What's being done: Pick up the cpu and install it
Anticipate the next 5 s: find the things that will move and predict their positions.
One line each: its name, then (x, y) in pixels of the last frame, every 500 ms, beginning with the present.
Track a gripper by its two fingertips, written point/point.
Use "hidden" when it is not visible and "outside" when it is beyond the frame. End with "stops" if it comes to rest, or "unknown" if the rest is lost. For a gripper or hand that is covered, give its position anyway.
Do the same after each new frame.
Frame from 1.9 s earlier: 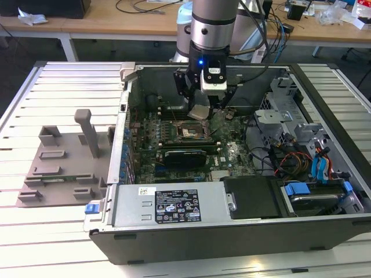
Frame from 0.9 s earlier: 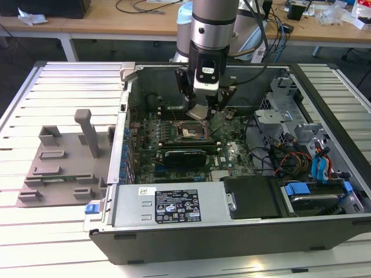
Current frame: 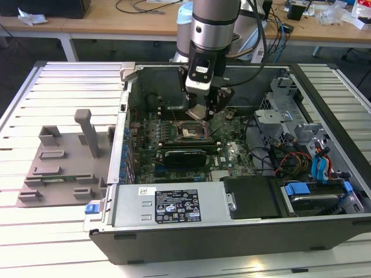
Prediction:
gripper: (206, 126)/(193, 116) (206, 126)/(193, 116) (205, 126)/(193, 116) (204, 127)/(194, 115) (204, 127)/(194, 115) (203, 127)/(194, 115) (202, 127)/(195, 115) (201, 127)/(195, 115) (199, 128)/(197, 114) stops

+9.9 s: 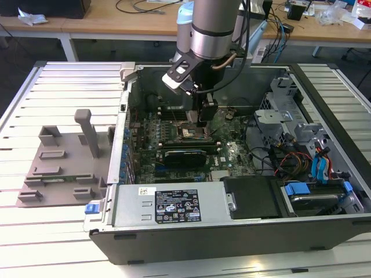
square silver CPU chip: (195, 116) (195, 117) (195, 119) (195, 120) (195, 121) (195, 121) (195, 122) (195, 122) stops

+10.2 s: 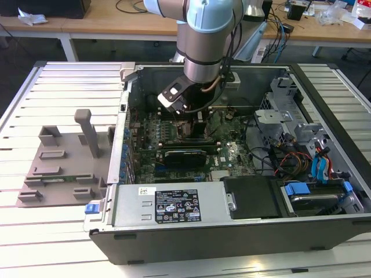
gripper: (194, 142)/(191, 130) (194, 143)/(191, 129) (194, 143)/(191, 129) (194, 142)/(191, 128) (194, 142)/(192, 128) (195, 140)/(192, 126) (194, 138)/(192, 128) (193, 134)/(193, 132) stops

